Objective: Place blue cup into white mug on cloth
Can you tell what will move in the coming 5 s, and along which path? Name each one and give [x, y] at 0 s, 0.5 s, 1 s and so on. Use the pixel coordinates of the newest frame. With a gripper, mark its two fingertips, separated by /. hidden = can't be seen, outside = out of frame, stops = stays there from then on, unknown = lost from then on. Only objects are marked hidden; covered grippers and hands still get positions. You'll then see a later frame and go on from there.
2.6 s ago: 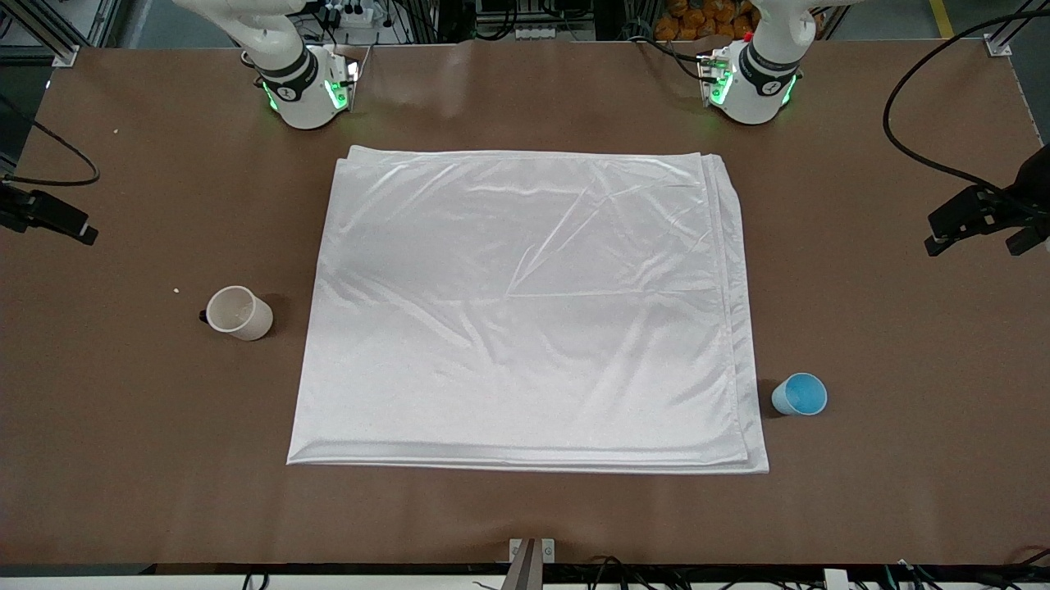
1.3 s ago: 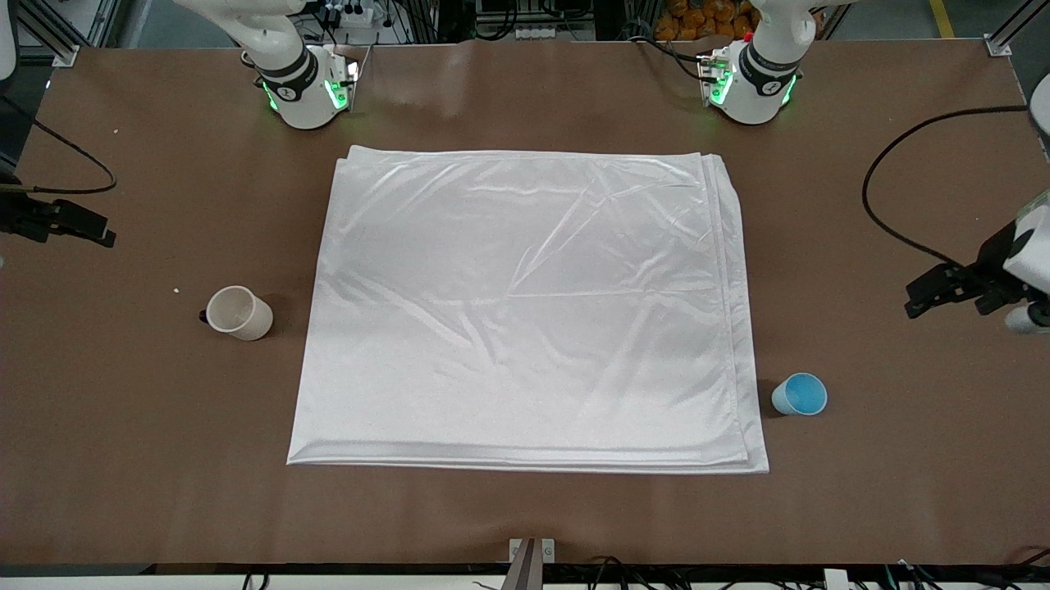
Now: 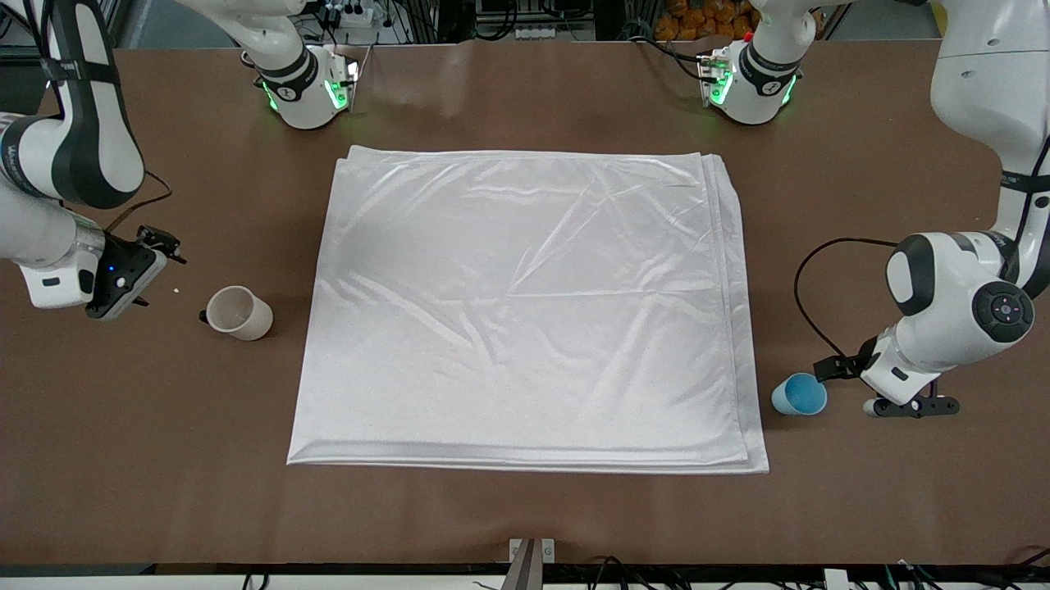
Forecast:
white mug: [238, 313] [238, 313] [238, 313] [238, 313] [238, 313] [238, 313] [238, 313] [239, 313] [252, 315] [302, 312] [373, 305]
blue cup: [799, 395] [799, 395] [799, 395] [797, 394] [796, 394] [812, 379] [832, 361] [827, 353] [834, 350] [835, 344] [821, 336]
robot's left gripper: [820, 378]/[868, 376] [808, 383]/[854, 381] [806, 391]/[847, 390] [809, 393]/[817, 393] [804, 396]/[805, 396] [827, 392]/[829, 392] [859, 362]/[861, 362] [838, 360]/[840, 360] [839, 360]/[841, 360] [860, 352]/[862, 352] [840, 344]/[842, 345]
robot's right gripper: [145, 300]/[180, 261] [172, 322]/[191, 279] [184, 338]/[192, 294] [192, 341]/[197, 298] [193, 342]/[196, 300] [200, 340]/[202, 300] [209, 331]/[210, 303] [212, 322]/[213, 313] [223, 327]/[223, 319] [263, 330]/[264, 321] [337, 319]/[337, 310]

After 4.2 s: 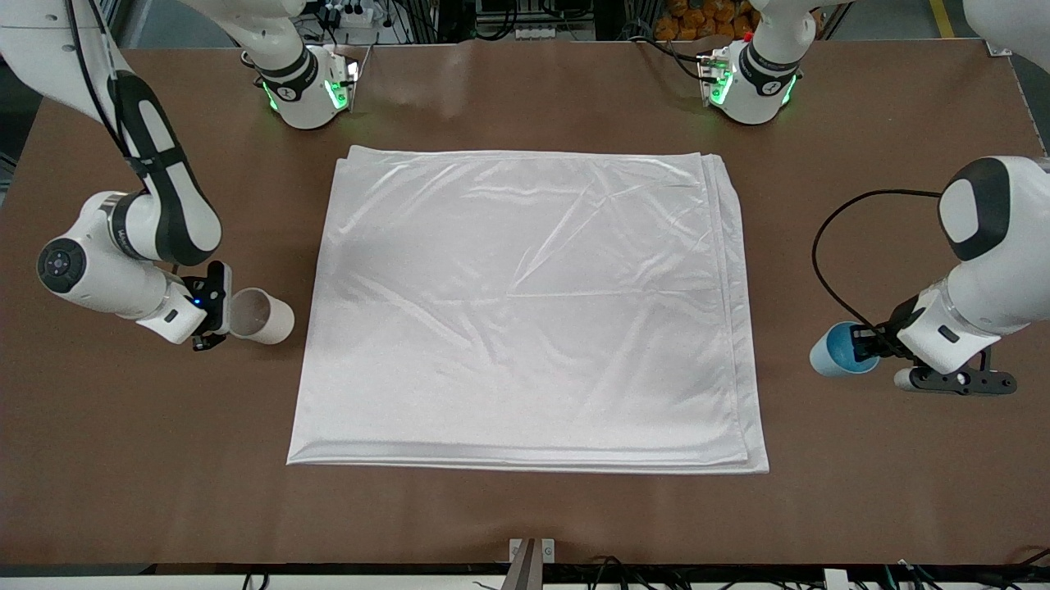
white mug: [259, 316] [330, 309] [401, 299] [466, 284] [503, 284] [514, 288] stops
blue cup: [843, 349] [830, 341] [811, 333] [779, 325] [758, 322] [733, 316] [694, 303] [639, 287] [582, 278] [528, 274] [514, 277]
robot's left gripper: [858, 357]/[860, 357] [855, 350]/[857, 350] [829, 342]/[831, 343] [793, 336]/[796, 337] [771, 333]/[774, 334] [743, 325]/[745, 325] [701, 310]/[704, 310] [660, 294]/[662, 294] [602, 280]/[604, 280] [543, 272]/[546, 272] [529, 275]/[531, 275]
robot's right gripper: [232, 330]/[232, 321] [295, 327]/[295, 318] [370, 311]/[371, 302] [432, 289]/[434, 281] [469, 286]/[472, 278] [481, 285]/[484, 278] [482, 291]/[487, 278] [473, 310]/[490, 273] [414, 301]/[441, 261] [300, 281]/[345, 241] [169, 256]/[233, 222]

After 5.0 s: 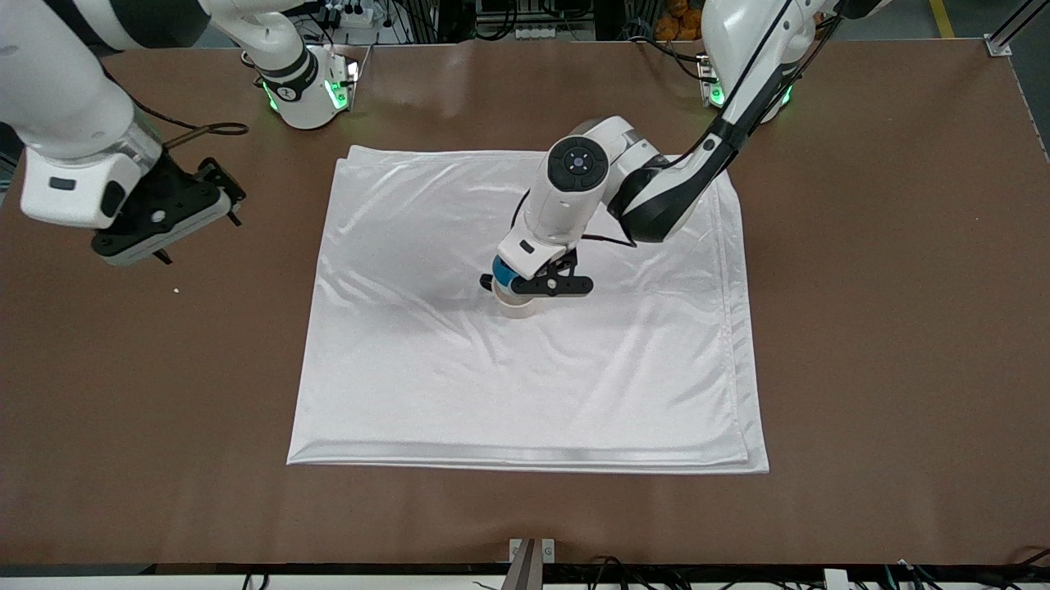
robot's left gripper: [529, 275]/[531, 275] [526, 281]/[528, 281] [525, 283]/[534, 283] [511, 291]/[554, 291] [564, 296]/[619, 290] [661, 298]/[721, 287] [778, 307]/[844, 300] [836, 308]/[902, 300] [876, 296]/[943, 287] [883, 276]/[950, 272] [880, 265]/[949, 269]
robot's right gripper: [169, 256]/[233, 222] [88, 250]/[159, 224] [71, 249]/[144, 226] [62, 243]/[134, 233] [65, 238]/[132, 238] [43, 244]/[109, 247] [49, 244]/[115, 247] [50, 245]/[116, 248] [49, 245]/[115, 247] [47, 229]/[111, 233] [42, 231]/[106, 236]

